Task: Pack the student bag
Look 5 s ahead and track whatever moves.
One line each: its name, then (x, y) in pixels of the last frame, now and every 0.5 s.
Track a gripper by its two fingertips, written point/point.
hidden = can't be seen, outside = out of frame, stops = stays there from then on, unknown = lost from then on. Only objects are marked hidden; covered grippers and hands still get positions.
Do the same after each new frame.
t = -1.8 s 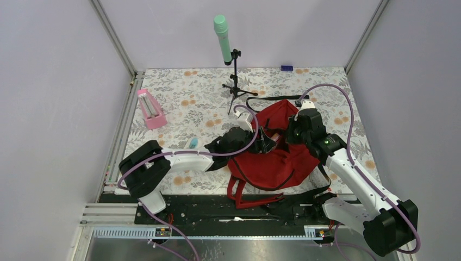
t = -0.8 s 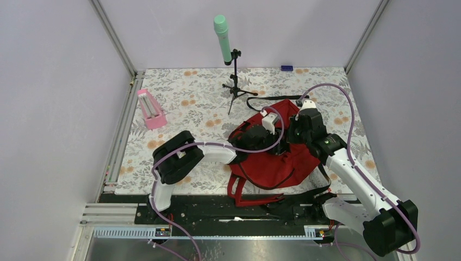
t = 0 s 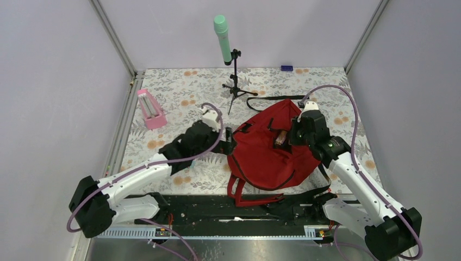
light blue oval blister pack: (189, 153) (189, 153) (189, 153) (190, 153) (192, 155) (212, 157) (234, 158) (249, 159) (249, 160) (249, 162) (252, 166)
robot's left gripper: (218, 137)/(237, 142) (181, 146)/(201, 143) (180, 151)/(197, 149) (188, 150)/(197, 148) (191, 150)/(194, 149) (202, 148)/(205, 147) (241, 147)/(244, 147) (240, 152)/(256, 152) (235, 150)/(251, 150) (242, 161)/(251, 161) (247, 165)/(252, 164)

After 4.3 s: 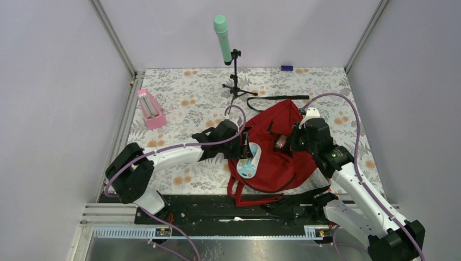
light blue oval blister pack: (249, 161) (251, 165) (256, 165) (268, 158) (278, 154) (283, 153) (283, 154) (282, 150) (282, 146) stops
robot's left gripper: (241, 157)/(252, 157) (246, 164)/(252, 163) (248, 166)/(251, 165) (259, 160)/(259, 160) (275, 151)/(275, 151) (276, 154)/(276, 154) (275, 158)/(275, 158) (276, 157)/(276, 157) (275, 138)/(275, 138) (280, 137)/(280, 137) (284, 144)/(289, 142)

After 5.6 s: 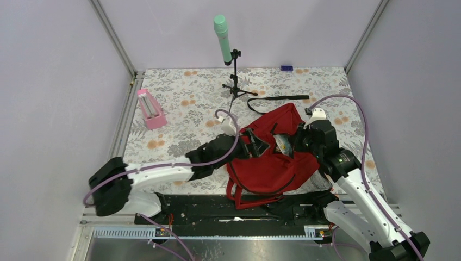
red backpack: (273, 150) (273, 150) (274, 150) (279, 145) (247, 141) (228, 140) (232, 146) stops
light blue oval blister pack: (283, 144) (283, 144) (283, 144) (287, 133) (263, 128) (245, 127) (240, 132) (238, 133) stops
robot's left gripper: (252, 146)/(268, 144) (219, 164)/(236, 161) (239, 167)/(246, 165) (251, 140)/(251, 140) (216, 110)/(217, 110) (176, 121)/(190, 118) (188, 122)/(203, 121) (187, 116)/(204, 118) (187, 116)/(204, 119) stops
robot's right gripper: (290, 138)/(290, 138) (290, 137)/(290, 137) (290, 137)/(290, 137) (297, 126)/(297, 126) (281, 116)/(281, 116) (256, 125)/(256, 125) (245, 130)/(258, 127) (297, 129)/(317, 136) (330, 158)/(344, 176) (326, 169)/(336, 188) (318, 169)/(329, 187)

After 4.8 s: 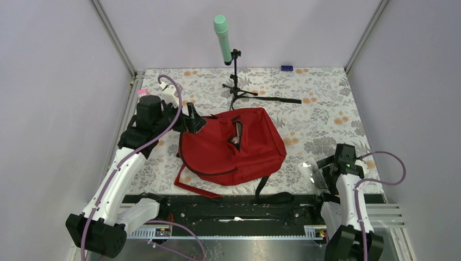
clear flat stationery packet: (314, 175) (311, 170) (306, 161) (303, 156) (303, 156) (303, 156) (303, 156) (303, 156) (303, 156) (303, 156) (305, 150)
robot's right gripper: (320, 169)/(329, 188) (312, 161)/(325, 178) (303, 126)/(314, 141) (322, 140)/(333, 157) (314, 150)/(323, 167) (312, 149)/(320, 165) (313, 153)/(316, 158) (319, 149)/(321, 154) (325, 148)/(332, 158) (318, 150)/(323, 156) (320, 154)/(320, 154)

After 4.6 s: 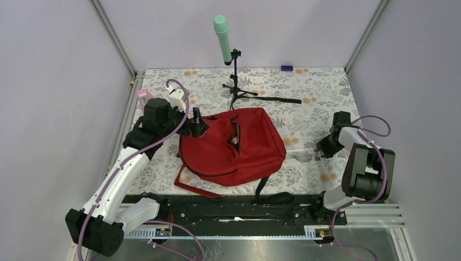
clear flat stationery packet: (303, 156) (306, 148) (299, 141) (276, 138) (255, 135) (245, 142) (242, 147) (242, 148) (242, 150) (240, 152) (235, 152)
robot's left gripper: (192, 122)/(209, 126) (192, 122)/(209, 126) (196, 123)/(212, 129) (213, 122)/(225, 134) (240, 138)/(243, 155) (240, 129)/(243, 150) (246, 138)/(243, 160) (251, 146)/(246, 163) (251, 155)/(249, 162) (249, 156)/(247, 165) (245, 161)/(245, 162)
robot's right gripper: (318, 152)/(322, 156) (321, 154)/(321, 154) (321, 122)/(321, 122) (280, 104)/(280, 104) (257, 123)/(257, 123) (250, 135)/(250, 135) (248, 136)/(248, 136) (248, 138)/(248, 138) (248, 138)/(248, 138) (247, 137)/(247, 137) (246, 135)/(245, 134)

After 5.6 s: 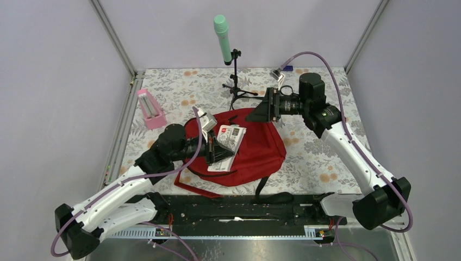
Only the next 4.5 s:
clear flat stationery packet: (227, 148) (221, 142) (220, 141) (218, 143) (220, 146) (228, 152) (234, 145) (236, 137) (237, 141) (237, 144)
robot's left gripper: (234, 152)/(235, 152) (226, 141)/(227, 141) (227, 144)/(228, 144) (225, 147)/(226, 147) (227, 150)/(228, 150) (236, 156)/(236, 156) (243, 148)/(243, 148) (247, 137)/(247, 137) (232, 134)/(242, 130) (223, 150)/(233, 147)
robot's right gripper: (245, 119)/(249, 117) (248, 131)/(261, 129) (237, 135)/(250, 130) (233, 131)/(244, 126) (243, 127)/(243, 127) (242, 127)/(242, 127) (243, 131)/(243, 131) (243, 134)/(243, 134) (246, 133)/(246, 133) (247, 134)/(247, 134)

